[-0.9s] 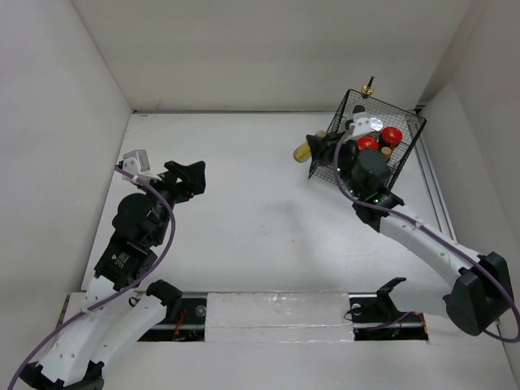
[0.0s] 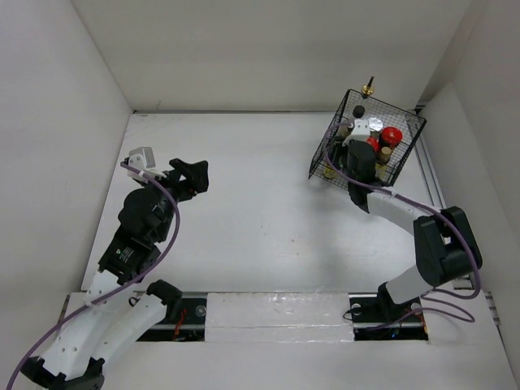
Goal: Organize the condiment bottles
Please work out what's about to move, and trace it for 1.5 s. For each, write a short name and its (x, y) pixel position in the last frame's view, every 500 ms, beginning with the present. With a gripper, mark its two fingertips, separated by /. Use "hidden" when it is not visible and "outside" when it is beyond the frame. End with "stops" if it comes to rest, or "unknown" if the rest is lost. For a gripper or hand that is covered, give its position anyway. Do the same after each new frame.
robot's right gripper: (328, 148)/(338, 148) (324, 140)/(352, 141) (273, 159)/(298, 145) (235, 233)/(254, 214)

